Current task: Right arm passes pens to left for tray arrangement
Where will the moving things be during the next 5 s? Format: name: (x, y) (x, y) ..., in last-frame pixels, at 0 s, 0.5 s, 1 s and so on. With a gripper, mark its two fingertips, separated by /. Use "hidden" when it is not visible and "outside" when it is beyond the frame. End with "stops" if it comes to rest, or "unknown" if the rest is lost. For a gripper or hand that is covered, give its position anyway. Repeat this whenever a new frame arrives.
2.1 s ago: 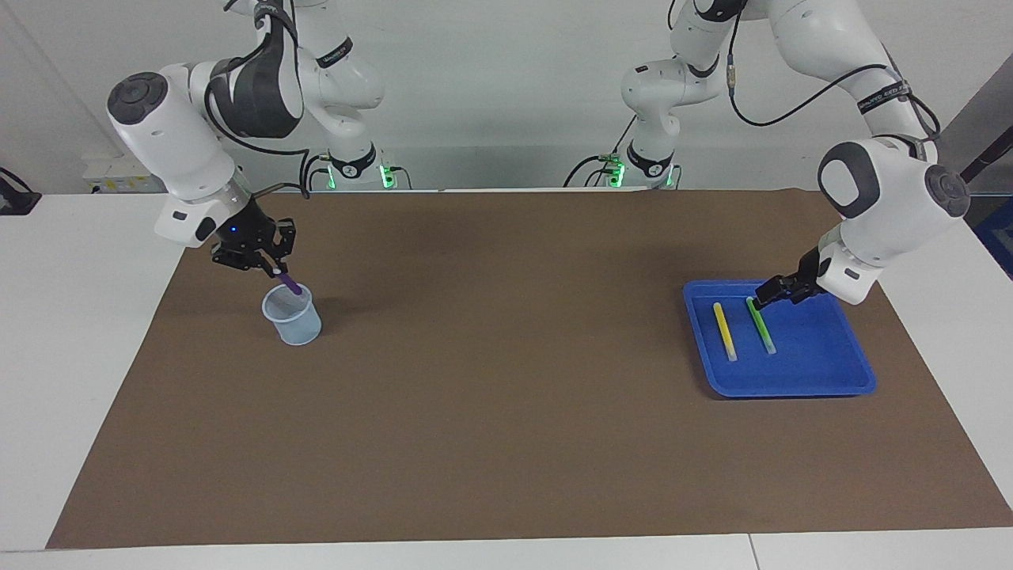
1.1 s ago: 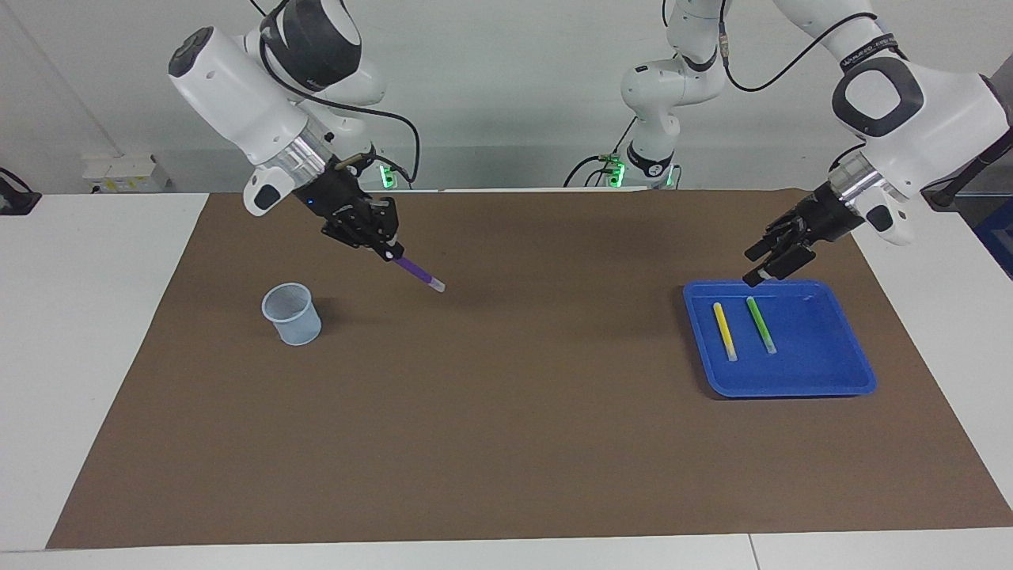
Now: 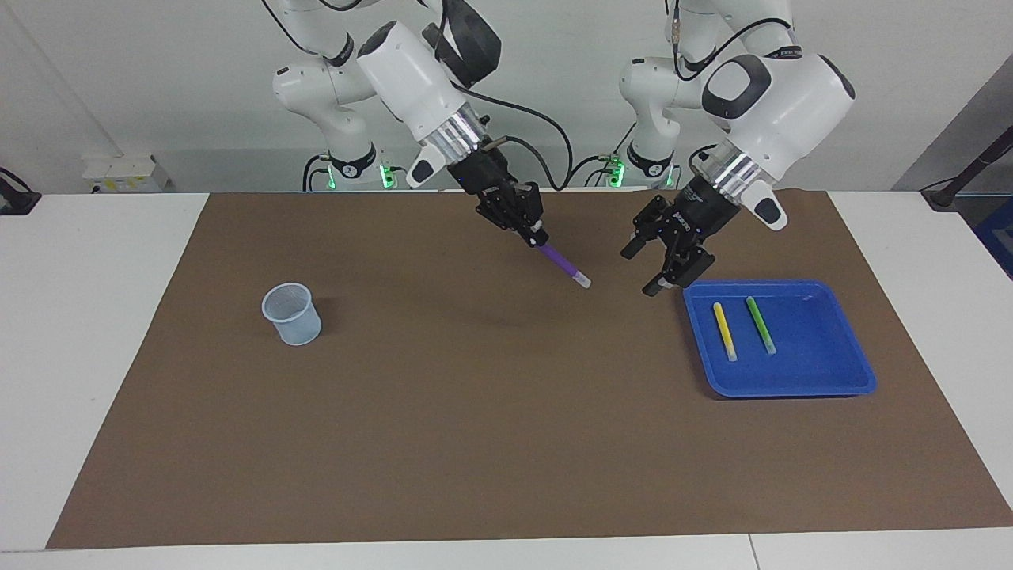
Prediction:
purple pen: (564, 263) (594, 258) stops
robot's left gripper: (651, 294)/(629, 259) (604, 285)/(586, 252) (614, 268)/(597, 236) (615, 274)/(597, 243) (609, 275)/(591, 246) (603, 276)/(586, 249) (601, 278)/(585, 253) (596, 280)/(581, 257) (587, 274)/(583, 268) stops
robot's right gripper: (537, 244)/(544, 243) (568, 241)/(575, 240) stops

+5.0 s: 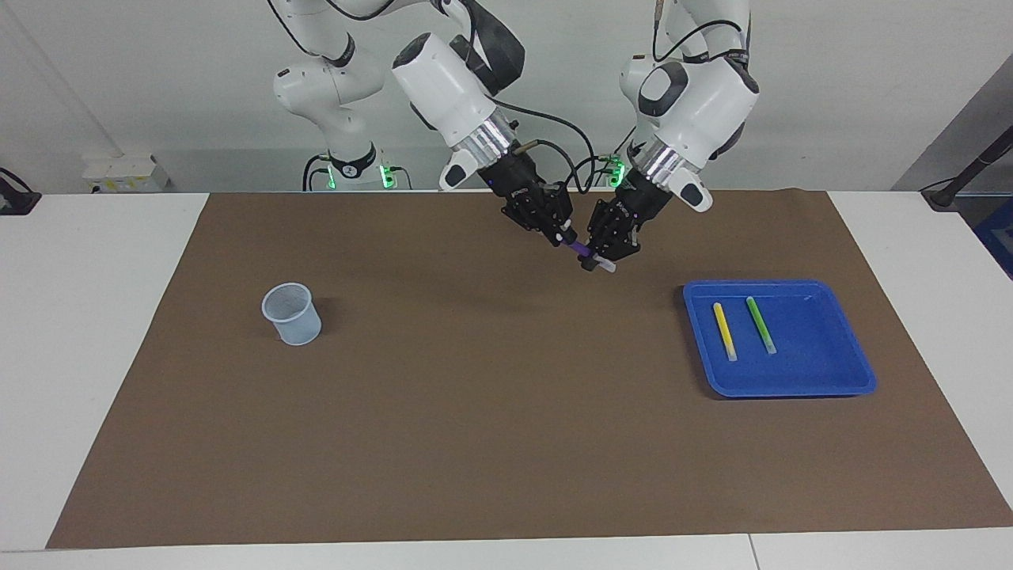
purple pen: (587, 253) (586, 250) (617, 234) (689, 228) (759, 234) (788, 266) (797, 291) (798, 311) (797, 326) stops
robot's left gripper: (586, 269)/(583, 264) (581, 264)/(579, 259) (608, 250)/(611, 246) (678, 241)/(685, 240) (751, 243)/(759, 243) (782, 277)/(791, 277) (792, 303)/(800, 302) (793, 326)/(801, 326) (792, 337)/(800, 336) (789, 339)/(807, 338) (785, 339)/(811, 338)
robot's right gripper: (561, 244)/(573, 241) (534, 246)/(570, 240) (424, 268)/(469, 261) (346, 250)/(396, 245) (304, 230)/(355, 228) (288, 229)/(341, 228) (284, 231)/(338, 230) (279, 230)/(333, 229) (263, 229)/(316, 230) (250, 208)/(302, 210) (252, 208)/(305, 210)

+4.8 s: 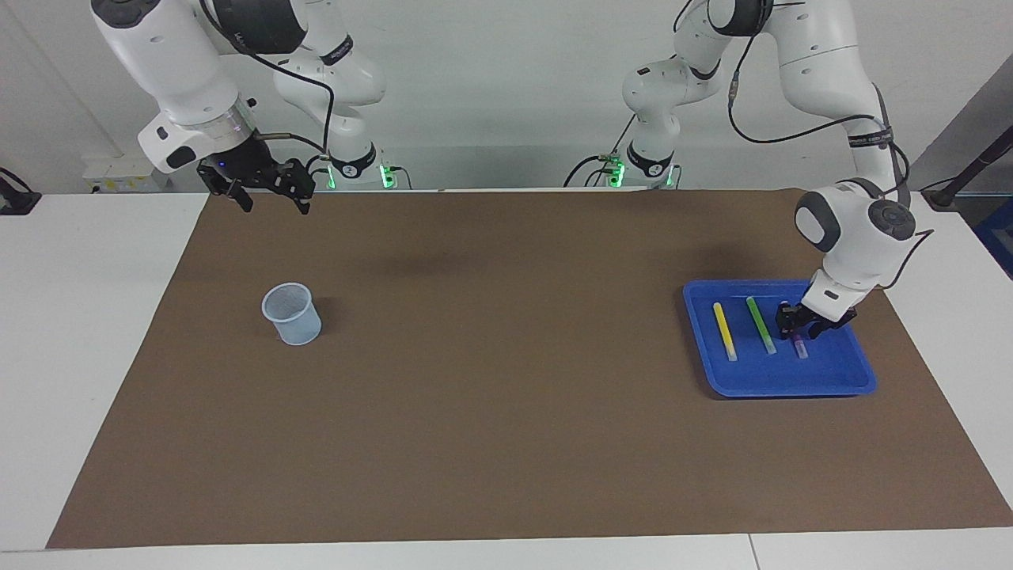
robot's left gripper: (785, 339)/(811, 338) (790, 338)/(821, 335) (800, 329)/(842, 321) (808, 309)/(854, 299) (789, 289)/(838, 281) (777, 241)/(830, 236) (750, 206)/(803, 204) (743, 211)/(793, 209) (750, 207)/(801, 204) stops
robot's right gripper: (252, 208)/(305, 210) (252, 208)/(304, 210) (248, 208)/(300, 211) (248, 208)/(300, 211) (248, 208)/(300, 211) (248, 208)/(300, 211) (248, 208)/(300, 211) (248, 208)/(300, 211) (247, 207)/(300, 210) (230, 208)/(286, 213) (227, 212)/(283, 217)

